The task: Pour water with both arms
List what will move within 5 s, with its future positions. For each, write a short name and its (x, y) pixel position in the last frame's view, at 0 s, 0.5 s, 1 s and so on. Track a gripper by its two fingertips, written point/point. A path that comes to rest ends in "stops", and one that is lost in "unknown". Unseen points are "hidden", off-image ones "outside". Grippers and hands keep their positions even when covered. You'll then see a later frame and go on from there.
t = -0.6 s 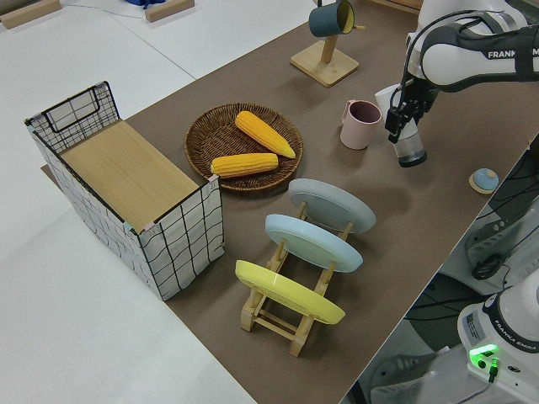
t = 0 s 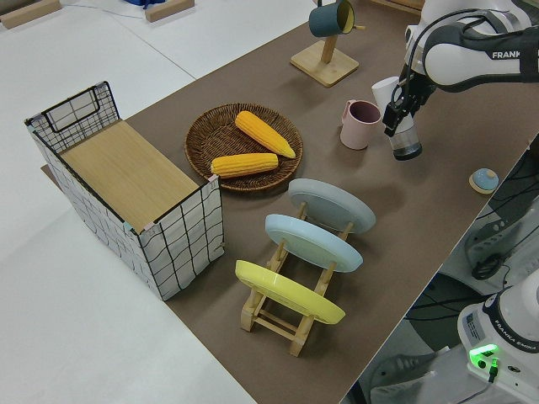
white bottle with clear base: (397, 119) (364, 91) (331, 63) (281, 48) (218, 42) (181, 60) (160, 94) (140, 128) (134, 139) (133, 145) (131, 151)
robot's left gripper: (404, 124)/(389, 135) (375, 115)/(360, 128) (335, 82)/(321, 96) (286, 17)/(270, 32) (217, 30)/(197, 47) (177, 71)/(151, 91) (159, 110)/(130, 132) (152, 134)/(123, 155) (148, 144)/(120, 165) (146, 151)/(118, 173) (147, 147)/(113, 172)

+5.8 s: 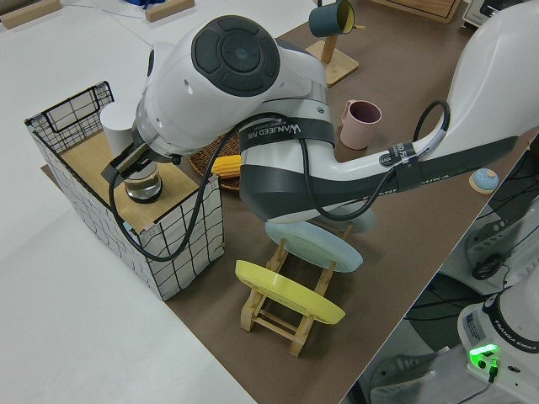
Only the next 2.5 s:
robot's left gripper: (160, 140)/(118, 174) (186, 144)/(142, 179) (220, 100)/(180, 132) (255, 81)/(219, 108) (292, 64)/(258, 87) (334, 33)/(304, 53)

